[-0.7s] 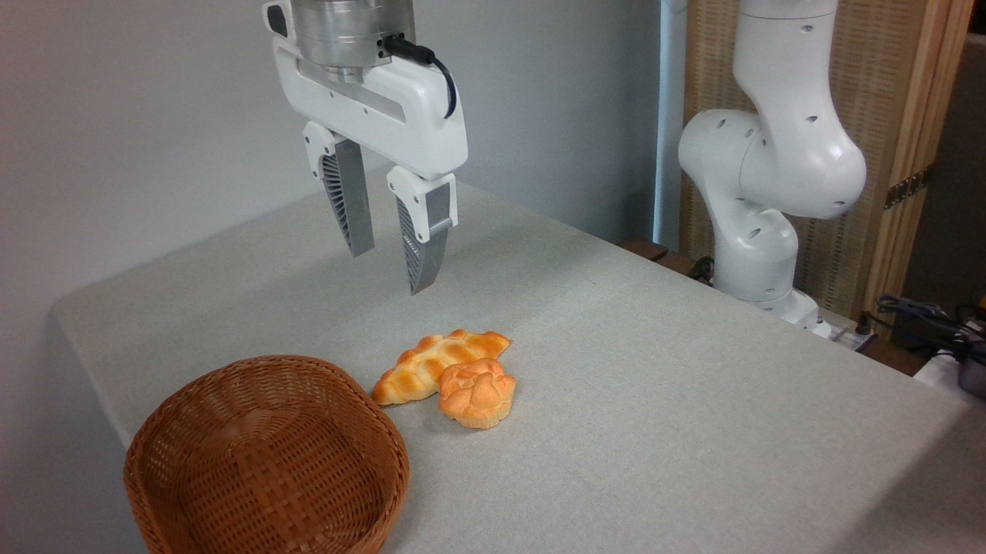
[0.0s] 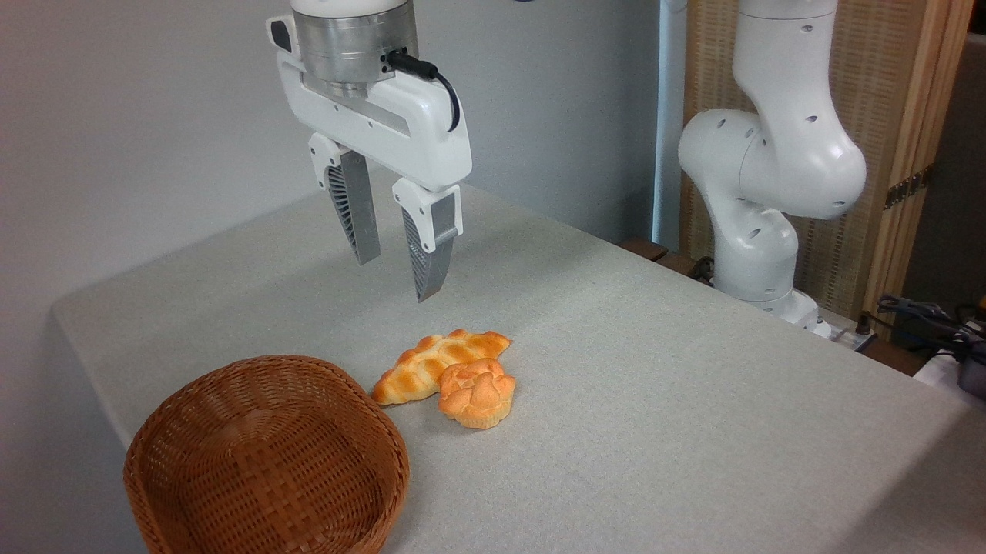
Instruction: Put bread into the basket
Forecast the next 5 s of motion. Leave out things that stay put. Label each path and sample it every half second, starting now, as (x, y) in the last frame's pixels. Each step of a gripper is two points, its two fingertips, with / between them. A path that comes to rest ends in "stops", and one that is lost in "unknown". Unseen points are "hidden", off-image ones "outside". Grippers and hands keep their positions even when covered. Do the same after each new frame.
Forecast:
round bread roll: (476, 392) (476, 392) (476, 392) (476, 392) (476, 394) (475, 394) (453, 366) (372, 382) (256, 431) (246, 434) (246, 433)
robot gripper: (370, 260)/(428, 299) (402, 293)/(454, 328) (434, 326)/(479, 358) (454, 359)/(496, 389) (453, 376)/(492, 407) (458, 383)/(485, 406) (435, 353)/(462, 371) (354, 367)/(382, 386) (237, 417)/(267, 439) (219, 406)/(270, 448) (271, 362)/(328, 399)

